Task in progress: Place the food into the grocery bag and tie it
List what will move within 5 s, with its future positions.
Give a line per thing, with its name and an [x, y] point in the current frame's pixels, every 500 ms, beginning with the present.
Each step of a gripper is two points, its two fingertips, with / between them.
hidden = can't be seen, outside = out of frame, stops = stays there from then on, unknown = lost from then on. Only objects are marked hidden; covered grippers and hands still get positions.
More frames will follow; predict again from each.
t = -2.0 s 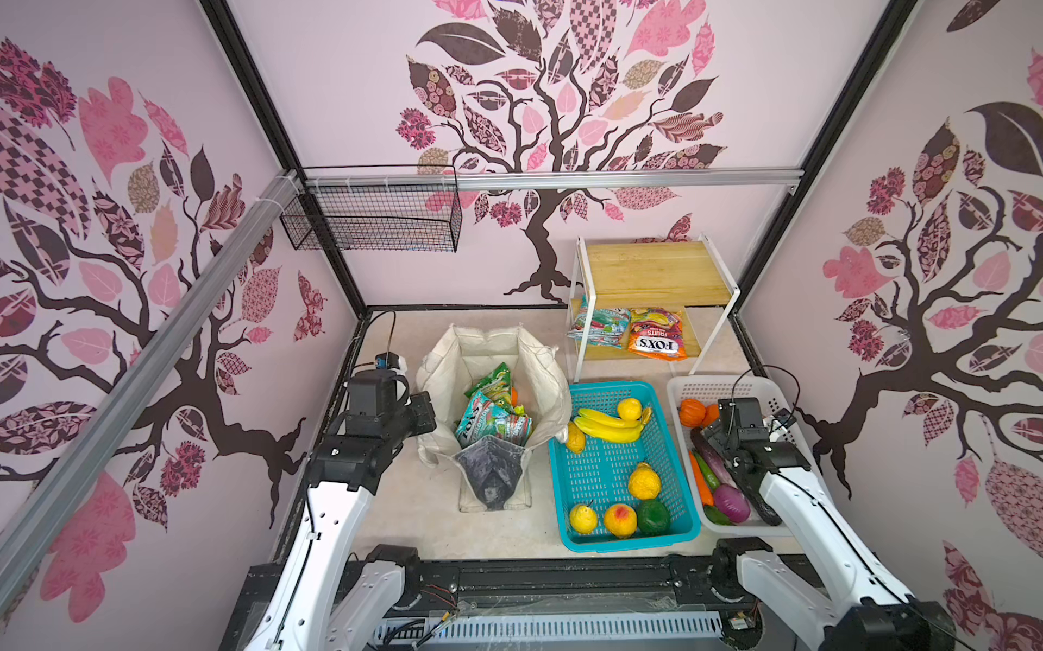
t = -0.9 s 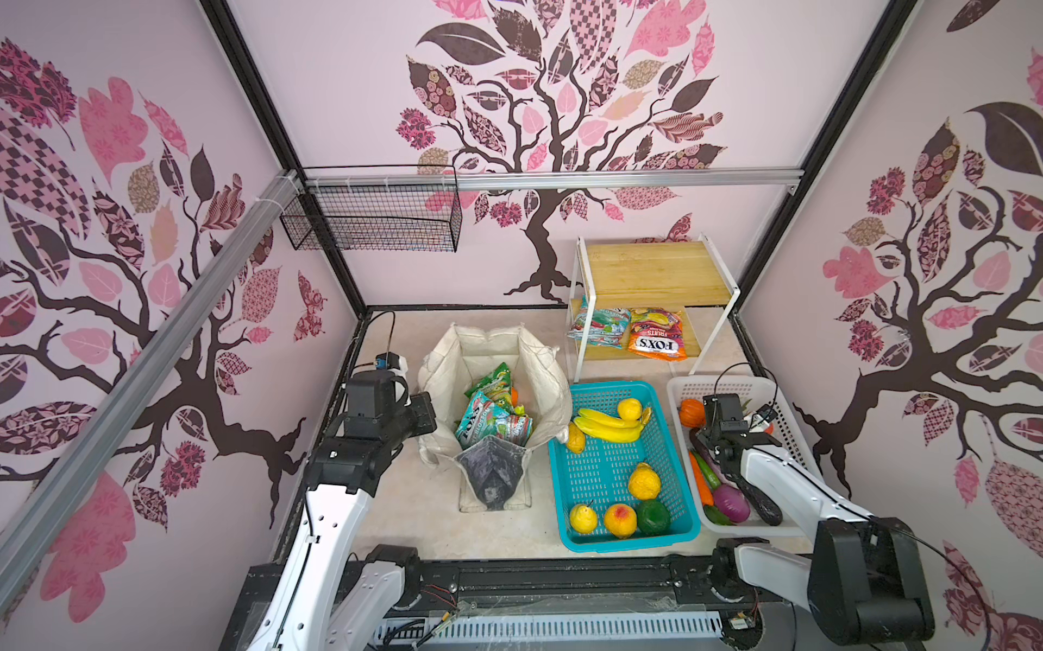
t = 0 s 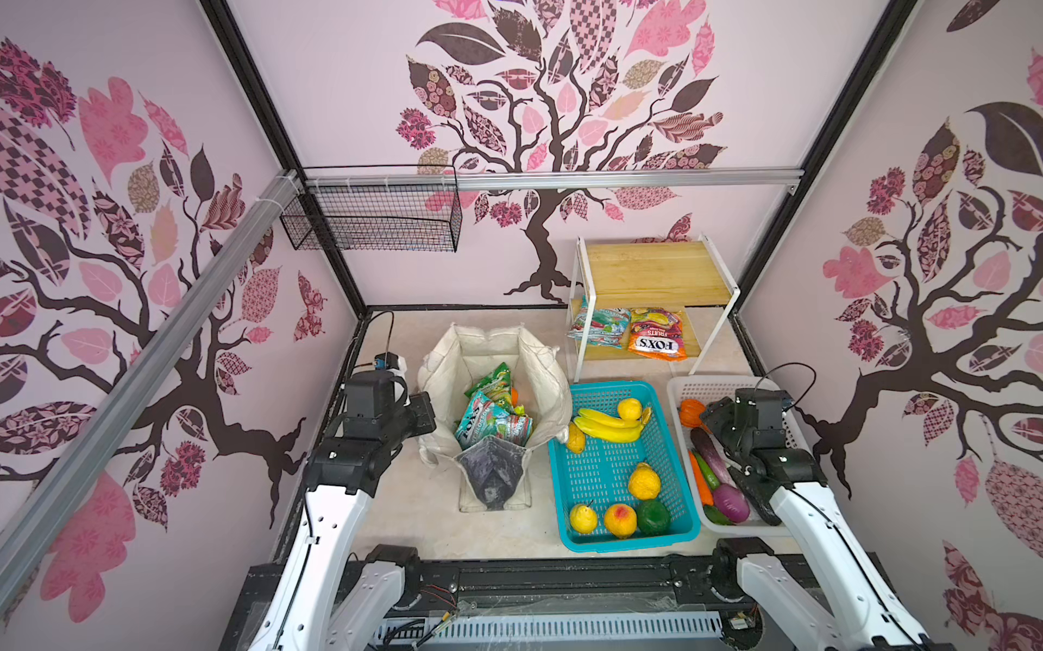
brown potato: [714, 418] [679, 400] [603, 392] [520, 385] [486, 402] [470, 408] [462, 410] stops
robot's right gripper: [710, 405]/[731, 430] [689, 384]/[707, 405] [594, 384]/[613, 394] [508, 378]/[529, 382] [469, 404]/[496, 403] [469, 407]/[507, 404] [487, 395]/[522, 391] [545, 388]/[583, 380] [662, 400]/[702, 410] [679, 423]/[712, 437] [700, 438]/[720, 451]

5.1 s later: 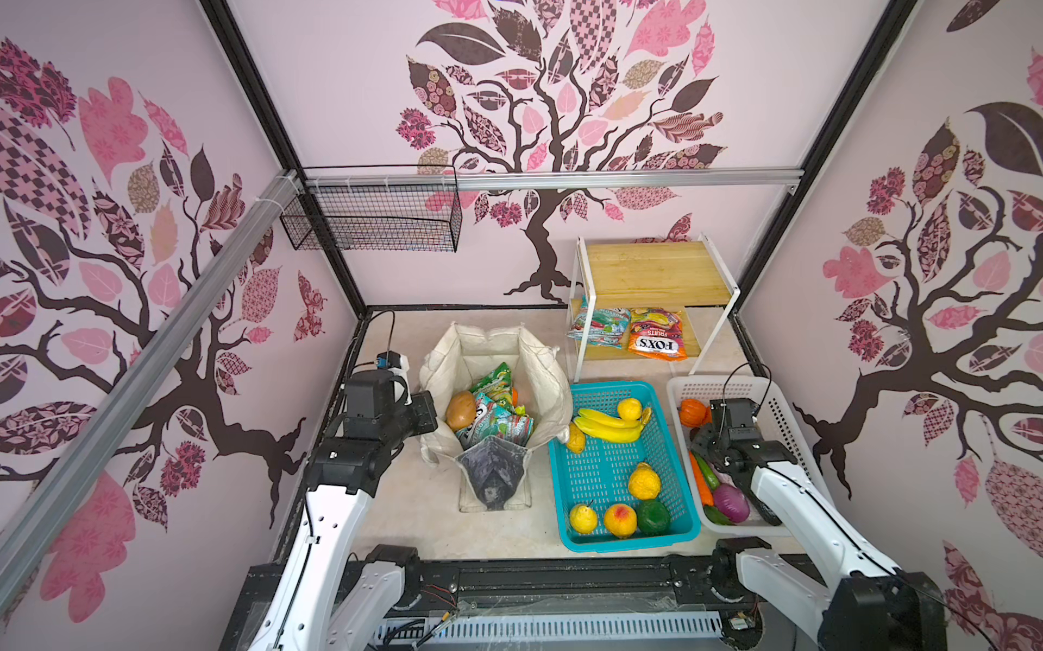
long purple eggplant: [712, 457] [707, 457] [706, 456] [707, 454] [706, 453] [706, 454] [706, 454] [710, 446] [711, 429] [710, 406] [677, 389]
robot's right gripper: [702, 439]/[721, 452] [693, 445]/[725, 461] [691, 447]/[718, 461] [696, 447]/[712, 456] [697, 445]/[708, 452] [691, 444]/[712, 457] [691, 447]/[708, 456] [697, 438]/[711, 446] [709, 416]/[723, 424] [709, 410]/[723, 418] [672, 386]/[682, 391]

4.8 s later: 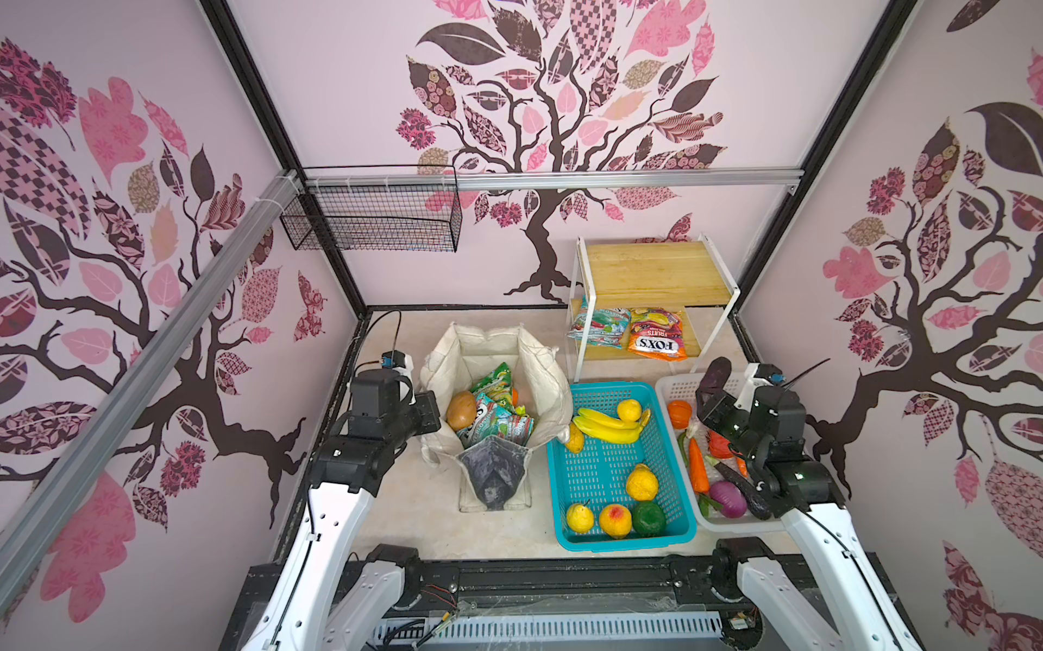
long purple eggplant: [709, 392] [626, 384] [538, 376] [486, 378] [483, 396] [481, 411] [479, 413] [475, 415] stops
robot's left gripper: [433, 400]/[433, 400] [432, 400]/[432, 400] [430, 400]/[431, 400] [430, 400]/[430, 400] [430, 400]/[431, 400] [429, 400]/[430, 400] [428, 401]/[428, 401] [428, 401]/[428, 401] [399, 379]/[400, 378] [410, 377]/[411, 377] [417, 375]/[429, 371]
robot's right gripper: [698, 390]/[709, 397] [618, 391]/[629, 393] [538, 367]/[551, 366] [470, 402]/[486, 397] [478, 410]/[501, 404] [470, 403]/[512, 391] [552, 371]/[584, 371] [557, 394]/[559, 394] [556, 363]/[557, 363] [540, 367]/[542, 367] [517, 371]/[519, 371]

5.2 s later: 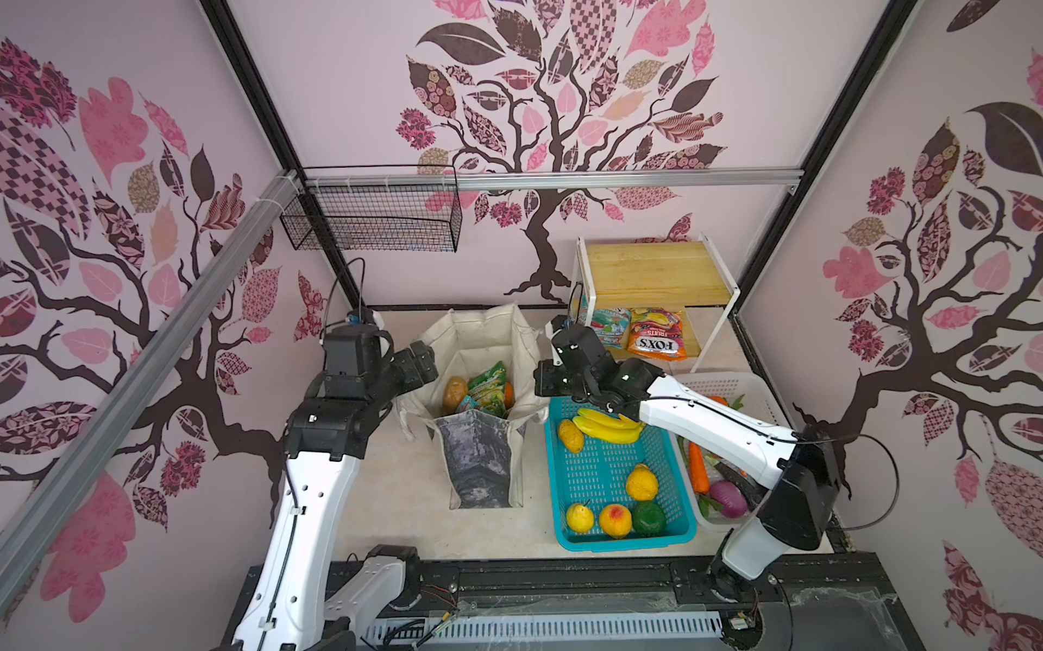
brown potato: [456, 392] [456, 392] [457, 392] [458, 390] [458, 389] hidden [477, 386] stops
robot's left gripper: [390, 366]/[430, 351] [353, 414]/[377, 381] [393, 443]/[407, 408] [407, 416]/[408, 413] [361, 372]/[362, 371] [409, 354]/[410, 353] [372, 372]/[374, 371] [374, 377]/[376, 376] [377, 378]/[378, 377] [384, 374]/[385, 373] [380, 363]/[382, 361]
robot's right gripper: [534, 374]/[536, 374] [540, 378]/[541, 378] [541, 383]/[543, 383] [542, 385]/[543, 385] [542, 385]/[543, 385] [532, 387]/[533, 387] [527, 385]/[545, 384] [579, 381]/[603, 384] [556, 392]/[575, 394] [541, 392]/[546, 393] [577, 365]/[579, 365]

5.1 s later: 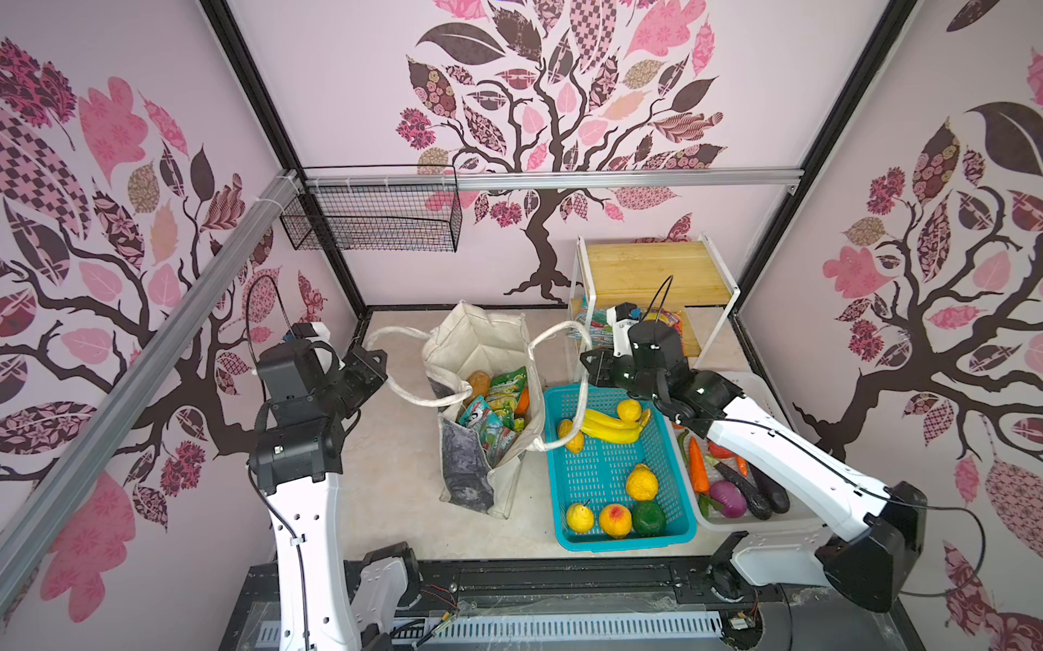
robot's left gripper: [381, 356]/[382, 355] [417, 348]/[418, 347] [456, 346]/[457, 345] [439, 360]/[449, 355] [450, 339]/[460, 335] [434, 318]/[475, 303] [409, 313]/[456, 299] [361, 343]/[373, 336] [409, 408]/[425, 399] [441, 388]/[456, 386] [450, 386]/[458, 385]
robot's right gripper: [581, 357]/[583, 357] [557, 343]/[560, 343] [480, 373]/[482, 372] [457, 386]/[459, 385] [463, 403]/[465, 401] [462, 394]/[464, 392] [462, 397]/[463, 396] stops

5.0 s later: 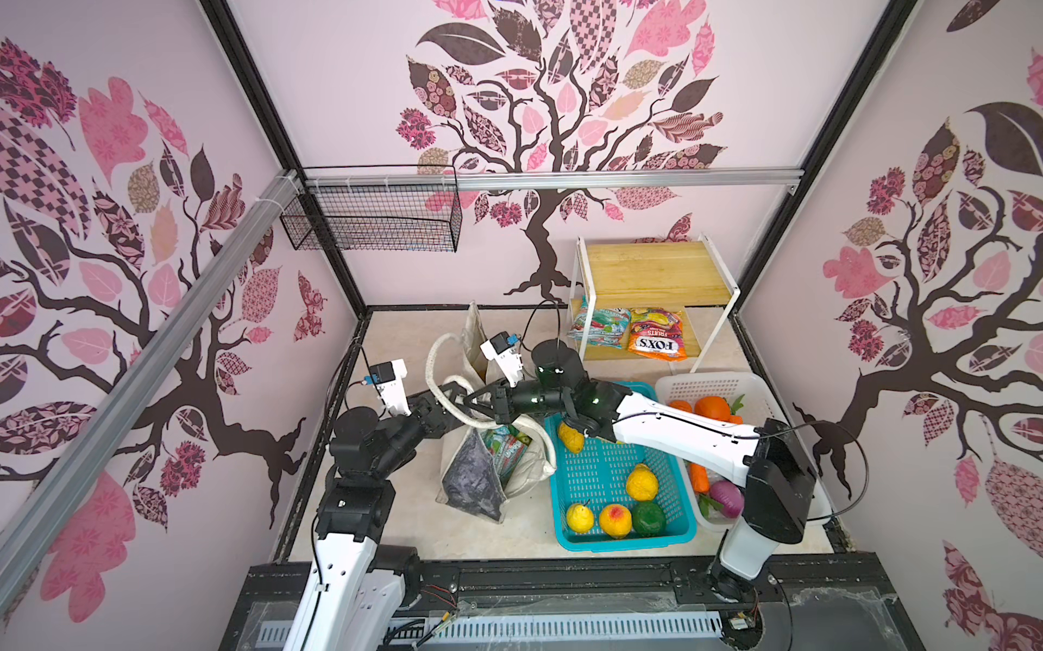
robot's left gripper: [450, 386]/[458, 385] [460, 389]/[460, 389] [451, 374]/[453, 374] [447, 365]/[449, 365] [448, 369]/[449, 369] [448, 370]/[449, 370] [447, 368]/[448, 369] [445, 367]/[447, 367] stops
robot's right gripper: [463, 403]/[465, 402] [463, 402]/[465, 401] [475, 384]/[491, 375] [510, 381]/[527, 367] [498, 381]/[514, 360] [496, 369]/[505, 348] [484, 393]/[486, 370] [470, 410]/[468, 384] [459, 411]/[457, 383] [450, 412]/[450, 390] [443, 412]/[444, 400]

